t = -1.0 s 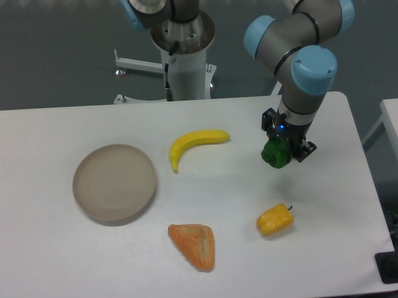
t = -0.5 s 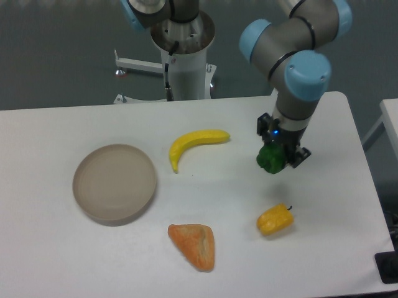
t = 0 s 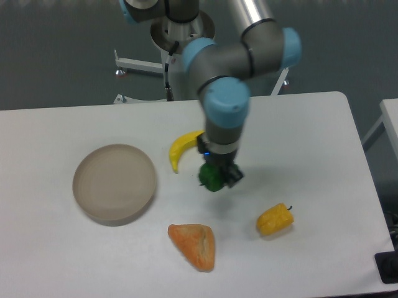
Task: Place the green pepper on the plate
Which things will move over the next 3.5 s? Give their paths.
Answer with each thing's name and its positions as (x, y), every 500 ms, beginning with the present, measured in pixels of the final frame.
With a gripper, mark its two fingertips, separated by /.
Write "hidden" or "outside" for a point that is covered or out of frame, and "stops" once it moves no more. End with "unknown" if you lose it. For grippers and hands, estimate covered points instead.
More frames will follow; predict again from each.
green pepper: (213, 176) (143, 174) (120, 175) (121, 179) stops
gripper: (216, 180)/(211, 174) (140, 178)/(135, 172) (121, 184)/(112, 170) (124, 189)/(107, 164) (200, 180)/(179, 155) (272, 163)/(253, 136) (281, 172)/(261, 145) (282, 173)/(262, 146)

